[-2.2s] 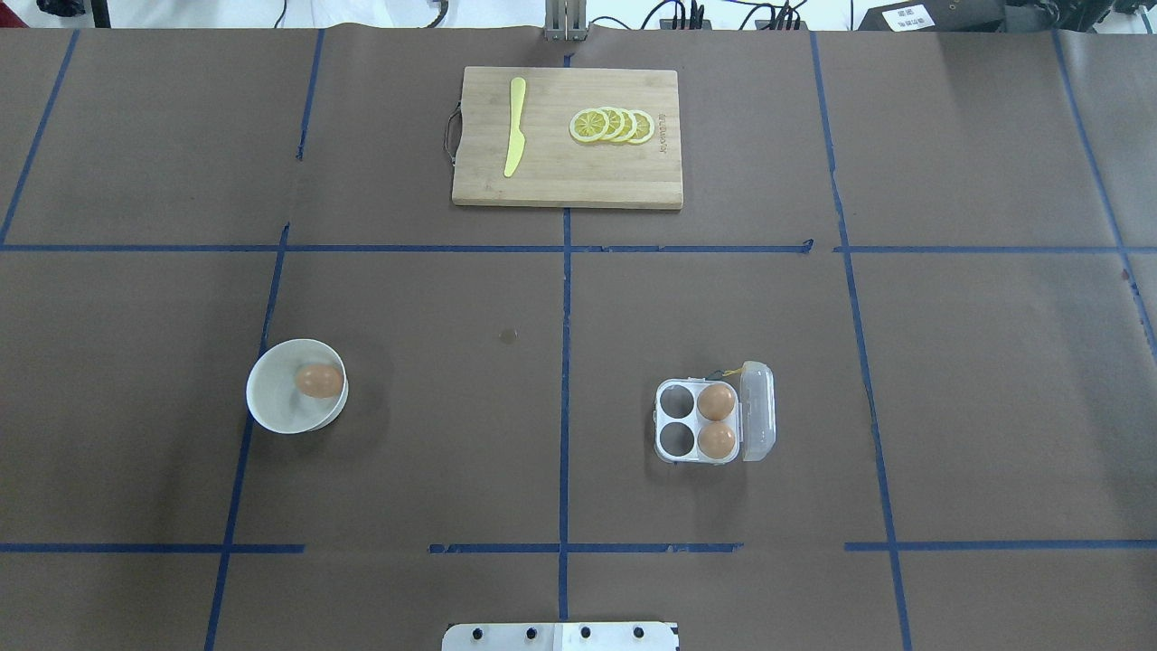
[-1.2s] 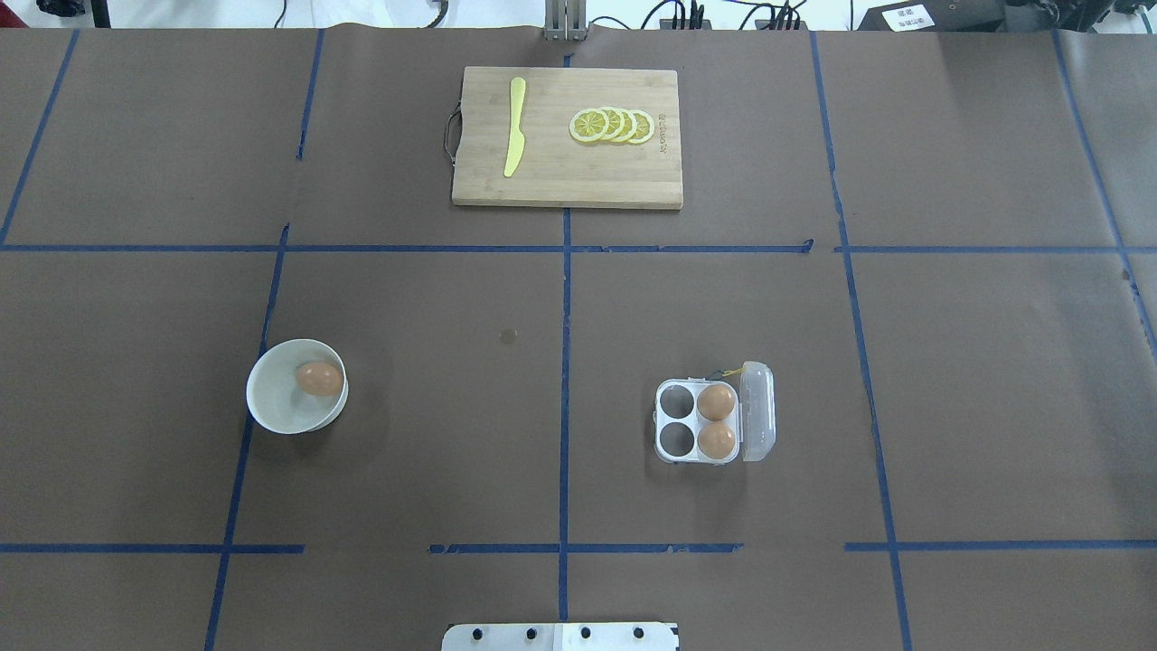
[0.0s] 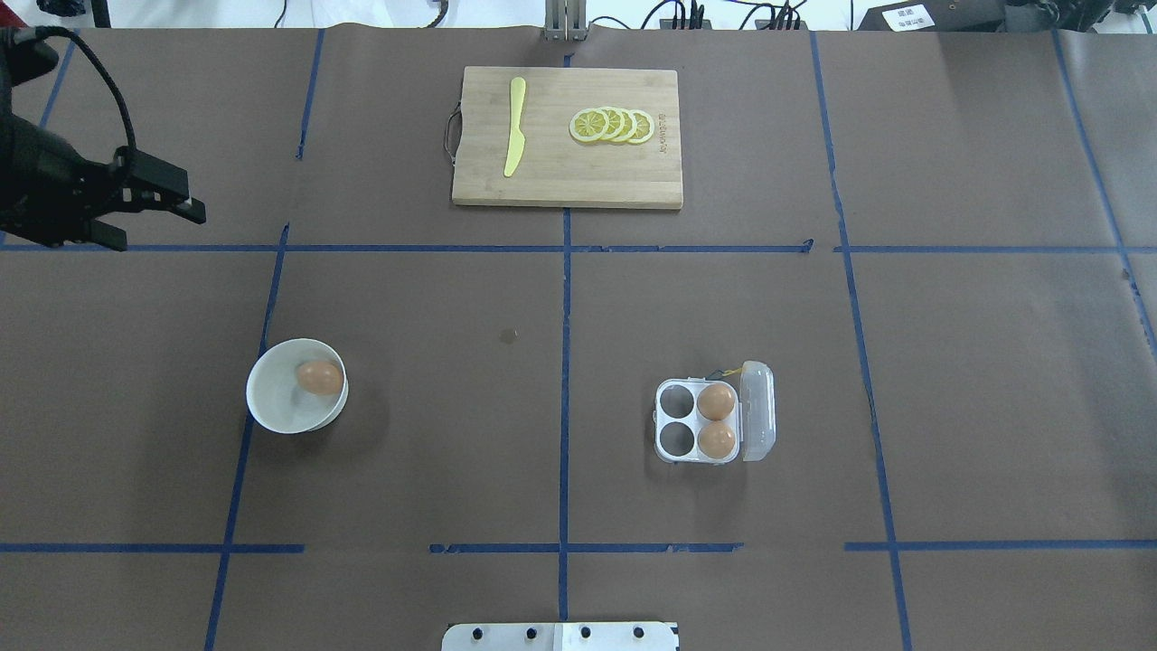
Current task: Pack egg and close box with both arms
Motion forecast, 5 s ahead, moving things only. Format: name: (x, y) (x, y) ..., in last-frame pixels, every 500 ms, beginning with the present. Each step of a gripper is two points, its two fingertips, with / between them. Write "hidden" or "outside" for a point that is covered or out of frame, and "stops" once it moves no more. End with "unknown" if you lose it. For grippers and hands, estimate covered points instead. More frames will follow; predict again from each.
robot's left gripper: (128, 236)/(202, 213) (192, 328)/(265, 297) (227, 346)/(297, 317) (242, 369)/(312, 343) (252, 381)/(321, 358) (258, 386)/(327, 363) (267, 387)/(335, 365) (271, 386)/(332, 366) (272, 391)/(333, 371) (273, 398)/(334, 379) (274, 401)/(333, 383)

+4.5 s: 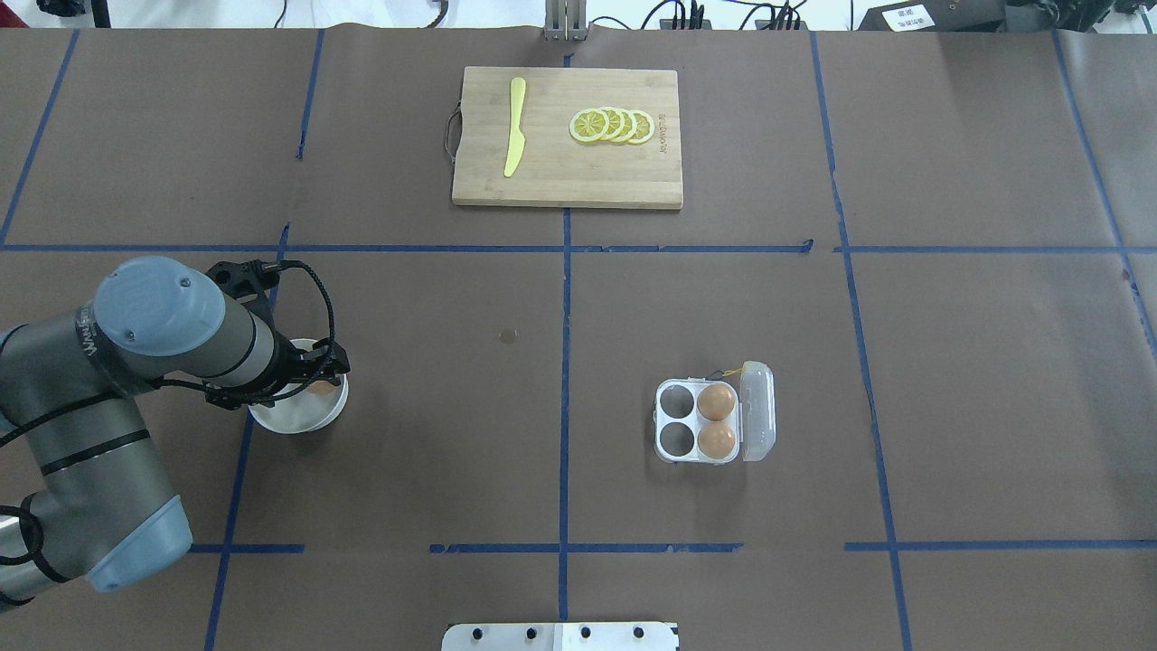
brown egg: (318, 382) (313, 372) (307, 363) (305, 362) (304, 362) (304, 362) (304, 362) (303, 361) (302, 361) (300, 360) hidden
robot's left gripper: (273, 398)/(334, 379) (274, 401)/(333, 383) (278, 401)/(330, 384) (276, 401)/(329, 385) (275, 402)/(327, 386) (274, 399)/(326, 384) (275, 399)/(325, 384) (275, 399)/(324, 384) (274, 398)/(322, 383) (271, 395)/(320, 380) (281, 391)/(310, 382)

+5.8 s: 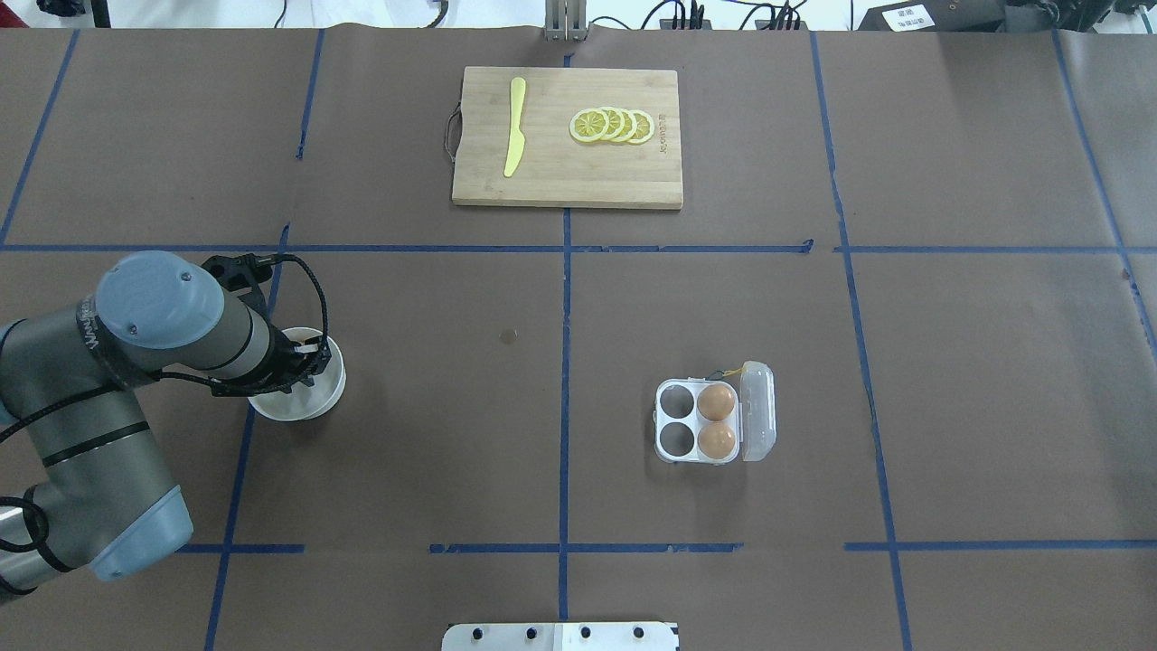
brown egg: hidden (287, 363) (282, 363) (286, 362) (285, 359) (282, 354) (284, 358) (281, 353) (276, 351) (356, 323) (479, 321)
robot's left gripper: (293, 384)/(304, 380) (252, 377)/(318, 354) (249, 374)/(316, 351) (255, 373)/(312, 353) (256, 368)/(310, 349) (256, 369)/(311, 350) (261, 366)/(307, 350) (260, 362)/(306, 346) (250, 362)/(300, 344) (320, 337)/(369, 317) (463, 325)/(505, 297)

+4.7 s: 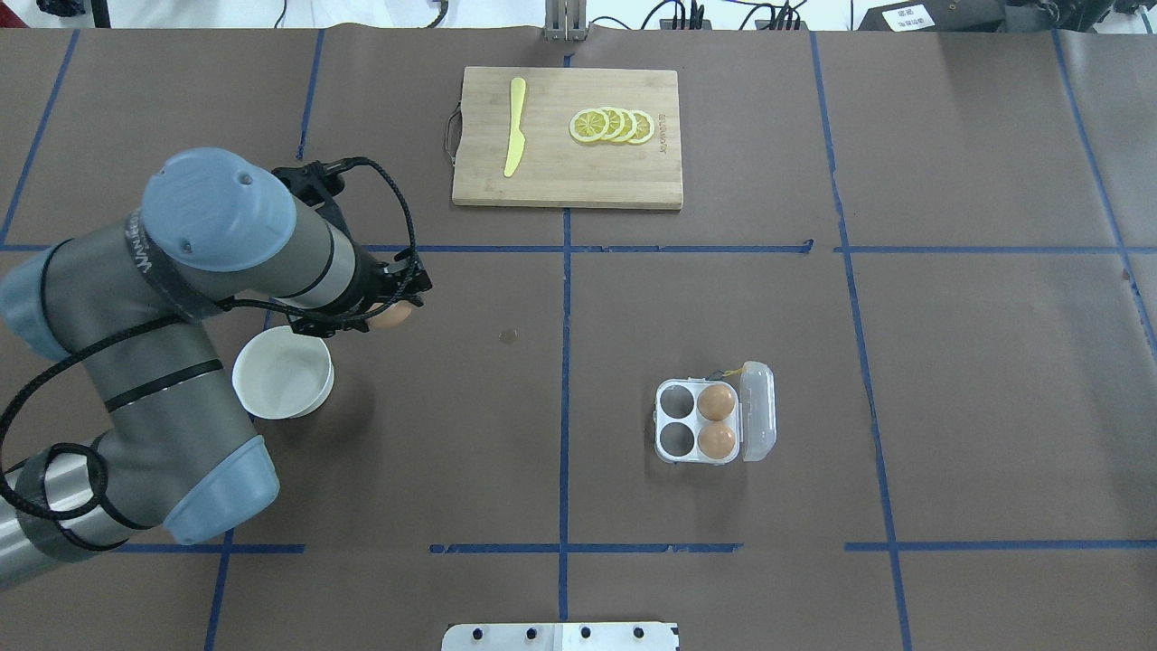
brown egg: (390, 311) (522, 335) (615, 369) (684, 399) stops
robot's left gripper: (367, 323)/(414, 301) (506, 344)/(546, 314) (612, 390)/(652, 359) (662, 414)/(702, 385) (665, 418)/(704, 390) (653, 423)/(709, 384) (651, 398)/(710, 354) (597, 333)/(658, 288) (501, 292)/(567, 256) (362, 207)/(434, 186) (215, 127)/(293, 119)
robot's right gripper: outside outside outside outside outside outside outside outside outside (1039, 311)/(1104, 324) (915, 384)/(947, 390)

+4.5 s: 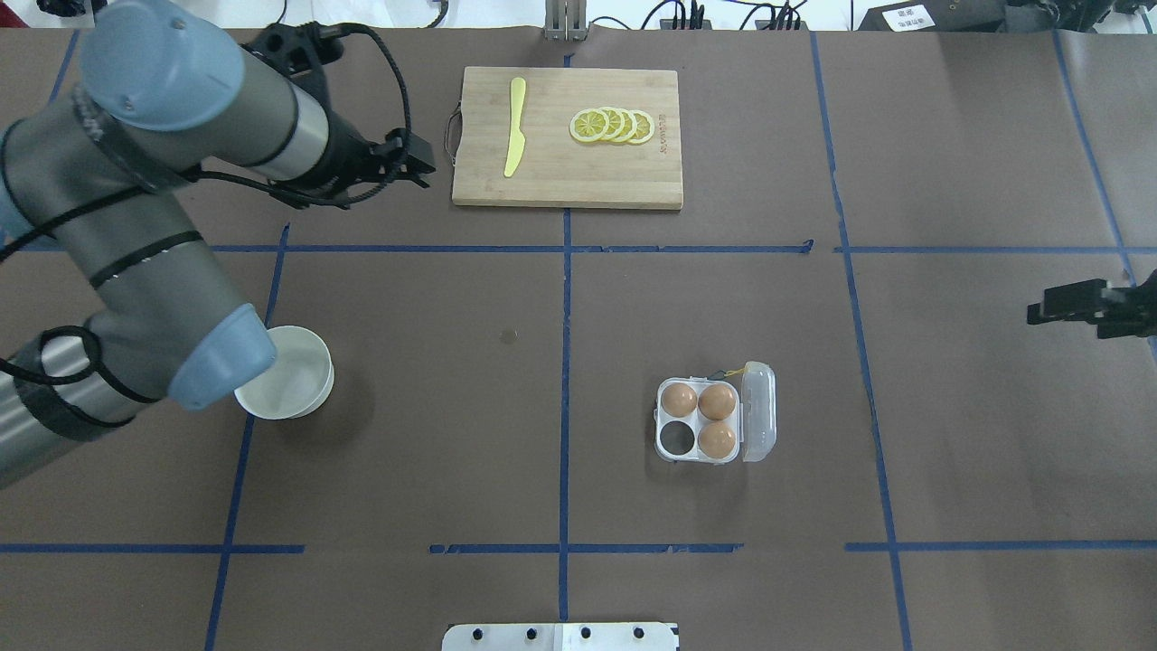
robot's left gripper: (352, 201)/(424, 181) (209, 124)/(287, 118) (147, 106)/(228, 105) (103, 106)/(186, 110) (85, 104)/(169, 108) (70, 95)/(155, 99) (66, 96)/(151, 100) (48, 102)/(134, 113) (2, 109)/(87, 130) outside outside
robot's right gripper: (1030, 315)/(1094, 328) (912, 387)/(941, 393) (874, 408)/(874, 408) (818, 402)/(818, 402) (788, 415)/(788, 415) (722, 413)/(722, 413) (643, 397)/(643, 397) (591, 371)/(594, 371) (618, 264)/(670, 278) (818, 183)/(890, 187) (1099, 199)/outside

